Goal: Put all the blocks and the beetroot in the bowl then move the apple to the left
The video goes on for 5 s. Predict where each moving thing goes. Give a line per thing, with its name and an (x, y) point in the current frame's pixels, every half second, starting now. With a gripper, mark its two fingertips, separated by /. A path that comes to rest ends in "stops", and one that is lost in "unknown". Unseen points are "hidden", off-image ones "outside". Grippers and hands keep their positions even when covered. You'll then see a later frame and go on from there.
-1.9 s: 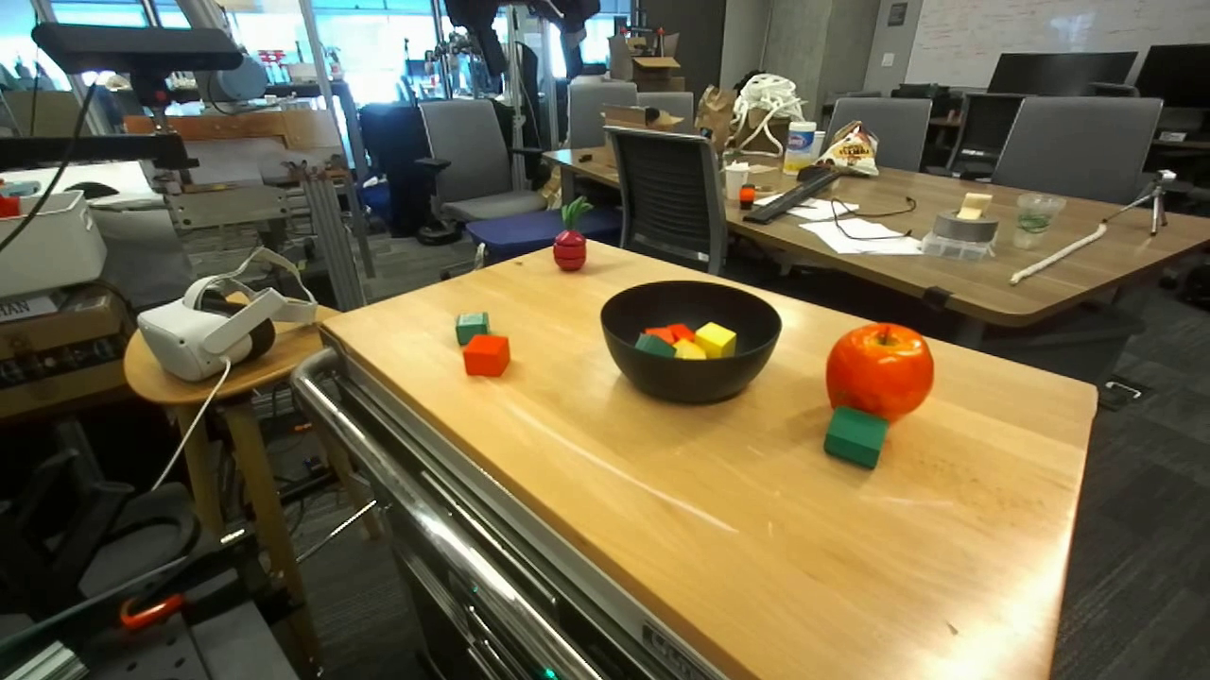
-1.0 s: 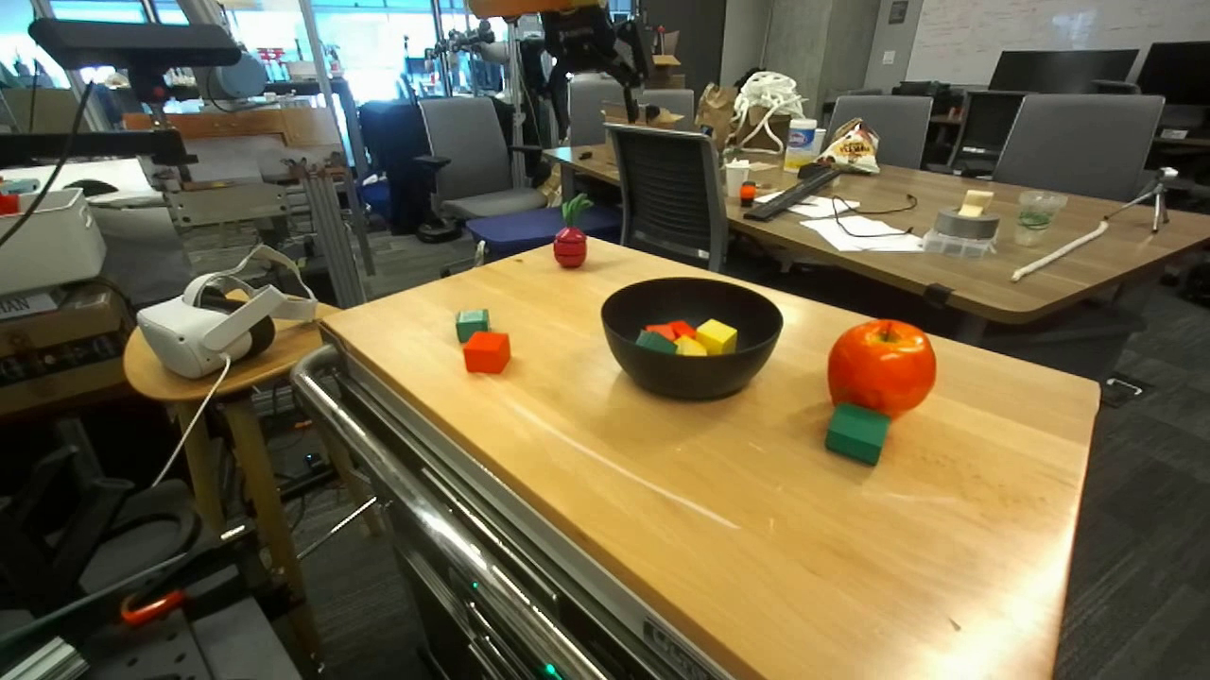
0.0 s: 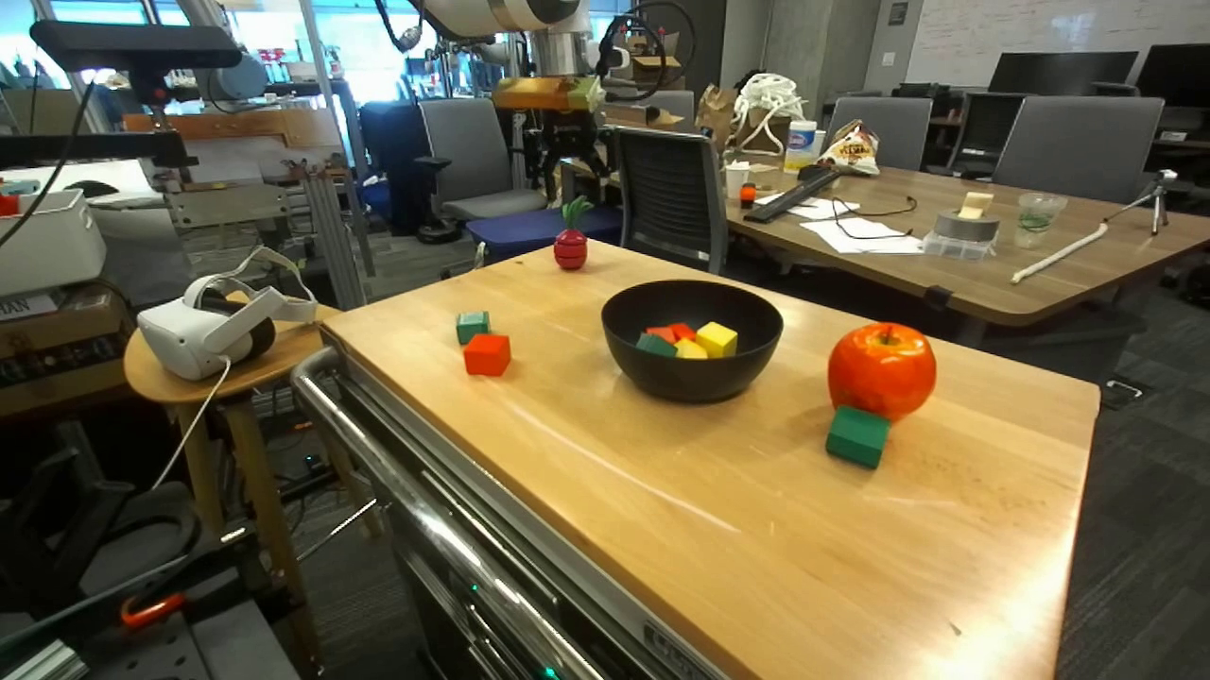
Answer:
toy beetroot: (571, 240) (593, 213) (614, 187) (661, 160) (669, 225) (661, 288) stops
gripper: (601, 201)/(554, 201) (591, 219)/(575, 219) (626, 161)/(623, 161) (686, 104)/(683, 104) (691, 195)/(687, 195) (699, 267)/(695, 266) (706, 106)/(664, 112) outside (586, 24)/(522, 49) (476, 217)/(428, 234) (485, 269)/(429, 281)

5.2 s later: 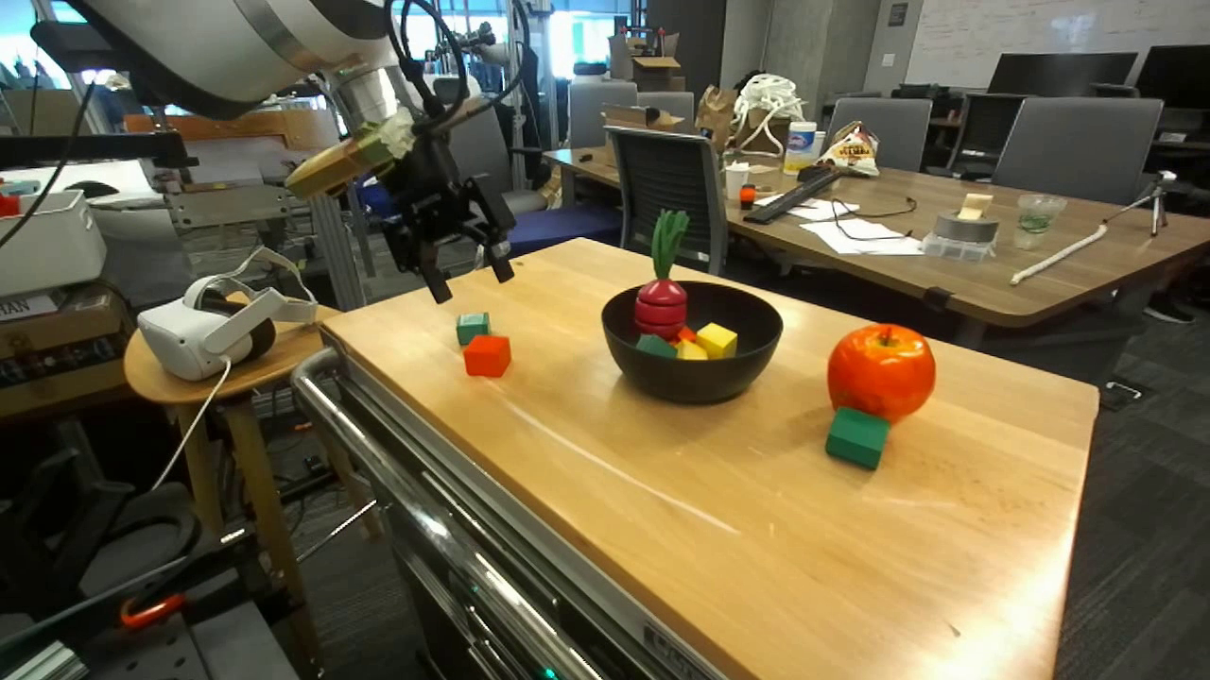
toy beetroot: (662, 289) (662, 289) (662, 289) (662, 289) (662, 289) (662, 289) (662, 289) (694, 296) (726, 302) stops
green cube block: (473, 329) (473, 329) (482, 329) (494, 326) (507, 322) (515, 334) (556, 268) (635, 310) (715, 351) stops
gripper: (505, 278)/(447, 298) (499, 310)/(439, 320) (514, 321)/(466, 333) (512, 324)/(484, 330) (525, 322)/(500, 328) (521, 339)/(508, 337) (557, 272)/(558, 270) (632, 288)/(641, 282) (653, 298)/(689, 287) (515, 186)/(581, 211) (521, 202)/(578, 223)

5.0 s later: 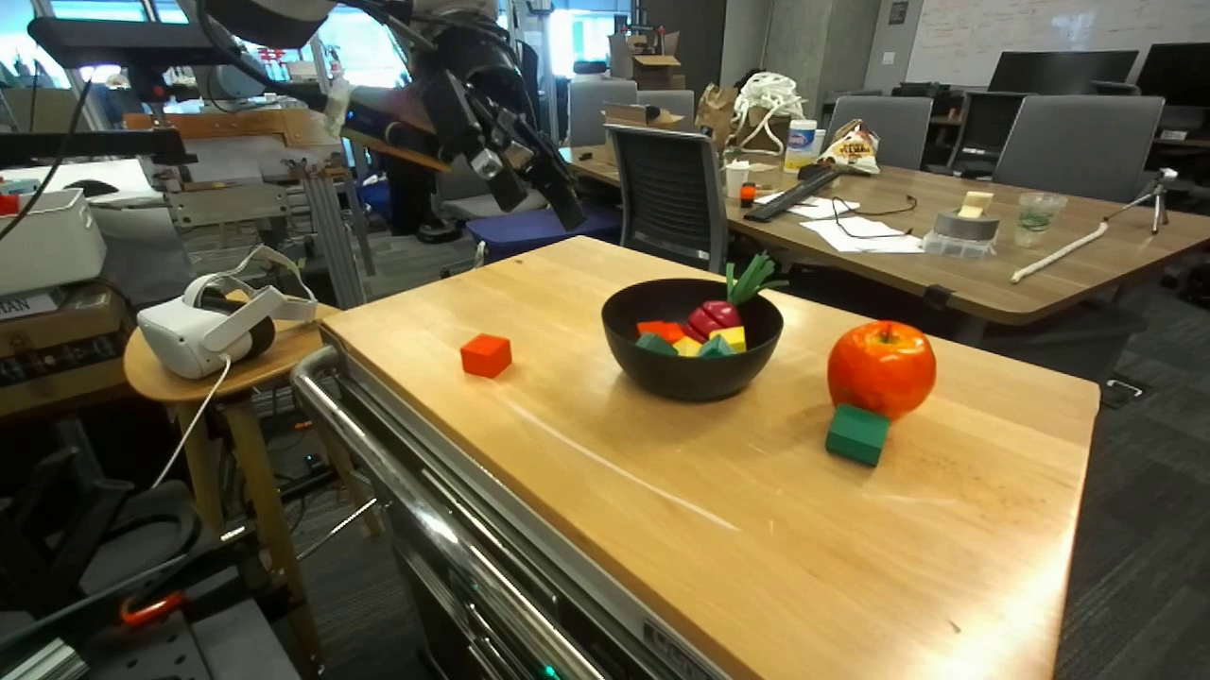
gripper: (521, 202)/(578, 223) (462, 115)/(515, 123) (434, 109)/(485, 111) (322, 98)/(357, 112) (299, 86)/(308, 110) (307, 92)/(305, 116) (355, 65)/(306, 79) (377, 75)/(319, 87) (432, 218)/(371, 226) (458, 297)/(397, 281) (473, 328)/(411, 318)

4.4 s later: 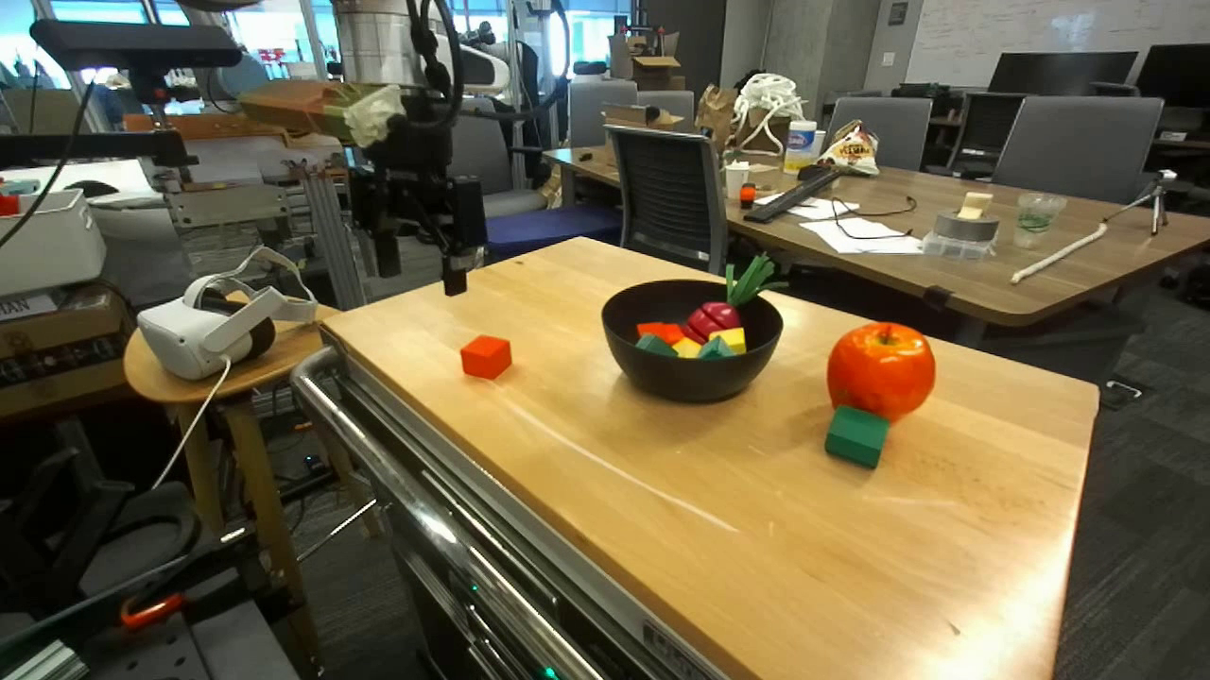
orange-red cube block: (486, 357) (486, 357) (486, 357) (516, 321) (545, 285) (581, 248) (681, 213) (670, 285) (675, 323) stops
gripper: (455, 292)/(393, 278) (469, 319)/(407, 309) (487, 337)/(426, 327) (507, 361)/(457, 351) (505, 367)/(479, 361) (606, 257)/(576, 257) (711, 219)/(681, 223) (685, 297)/(655, 289) (755, 161)/(691, 155) (790, 113)/(718, 118) (922, 130)/(851, 137)

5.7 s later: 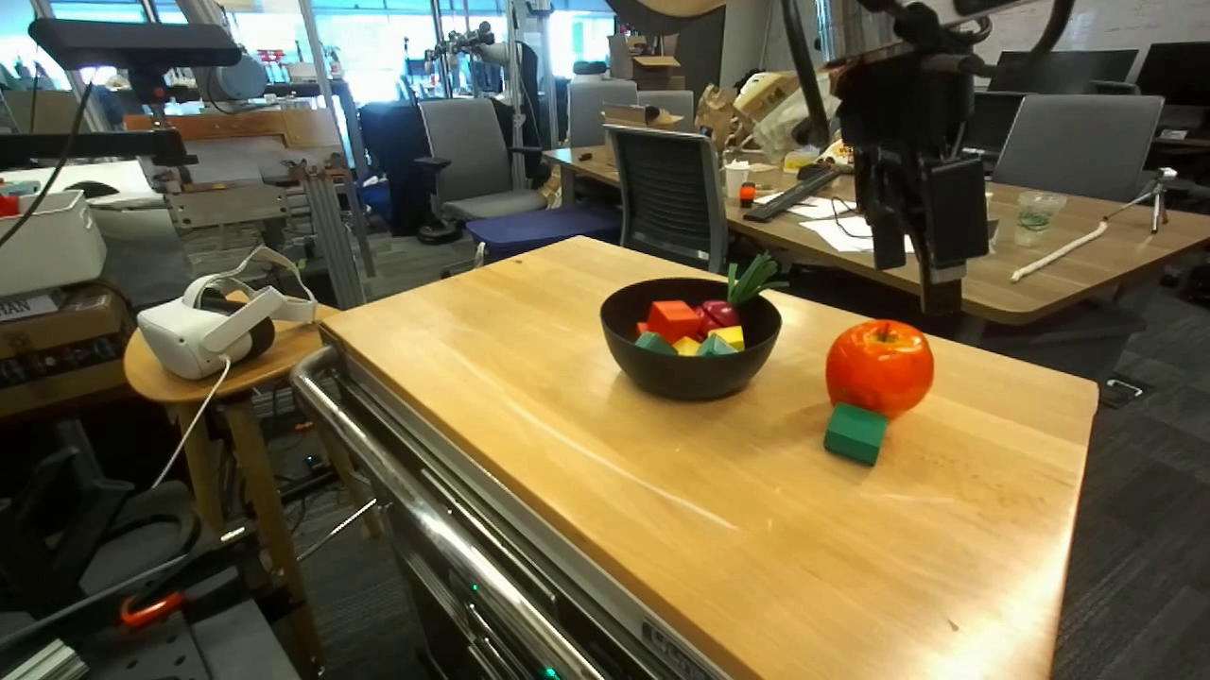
red apple: (881, 372) (881, 372) (891, 374) (917, 378) (974, 365) (986, 392) (947, 385) (907, 378) (901, 372) (905, 365) (891, 305)
gripper: (943, 313)/(892, 273) (927, 329)/(880, 288) (899, 372)/(860, 330) (861, 405)/(844, 377) (863, 383)/(859, 379) (998, 305)/(974, 272) (1051, 310)/(1032, 256) (979, 362)/(976, 308) (909, 386)/(916, 336) (891, 409)/(896, 369) (908, 363)/(900, 323)

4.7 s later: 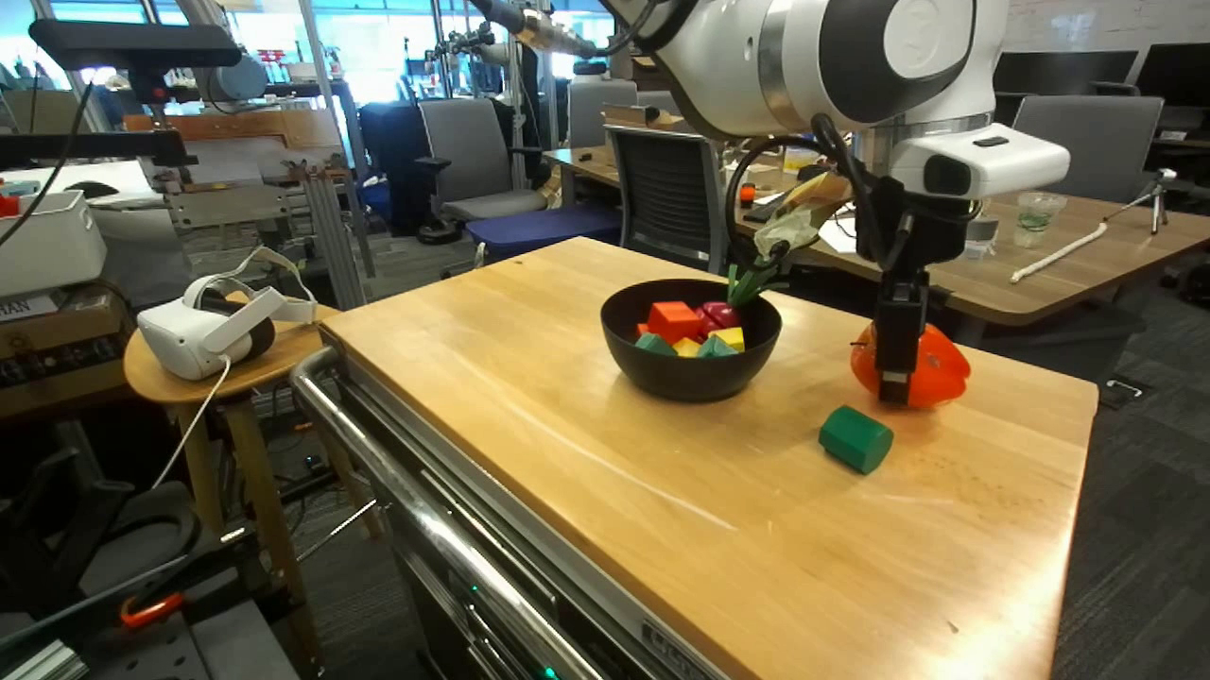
red apple: (909, 365) (875, 253) (724, 182) (617, 177) (578, 202) (539, 227) (546, 262) (556, 270) stops
gripper: (894, 405)/(898, 365) (909, 300)/(884, 263) (729, 225)/(699, 201) (562, 144)/(537, 131) (540, 193)/(516, 185) (542, 247)/(519, 239) (558, 284)/(537, 276) (567, 274)/(543, 266) (561, 163)/(532, 169) (588, 86)/(550, 108) (579, 89)/(541, 112)

